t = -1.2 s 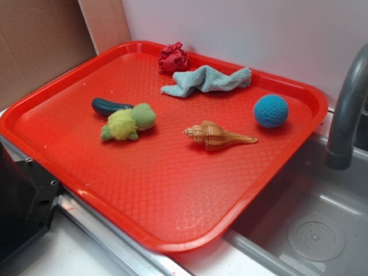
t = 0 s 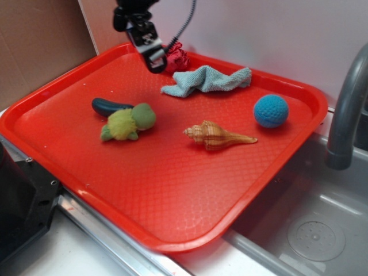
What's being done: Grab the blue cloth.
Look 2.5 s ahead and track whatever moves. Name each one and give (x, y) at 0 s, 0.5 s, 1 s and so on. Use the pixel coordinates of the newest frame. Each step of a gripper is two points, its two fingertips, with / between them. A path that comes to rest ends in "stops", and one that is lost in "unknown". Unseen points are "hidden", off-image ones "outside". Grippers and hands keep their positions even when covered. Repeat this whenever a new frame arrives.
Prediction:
light blue cloth: (206, 81) (206, 83) (207, 87) (189, 87) (128, 55) (72, 24)
robot's right gripper: (141, 49)/(155, 67) (189, 67)/(200, 88) (196, 93)/(206, 113) (187, 93)/(193, 102) (105, 34)/(114, 38) (72, 23)/(82, 25)

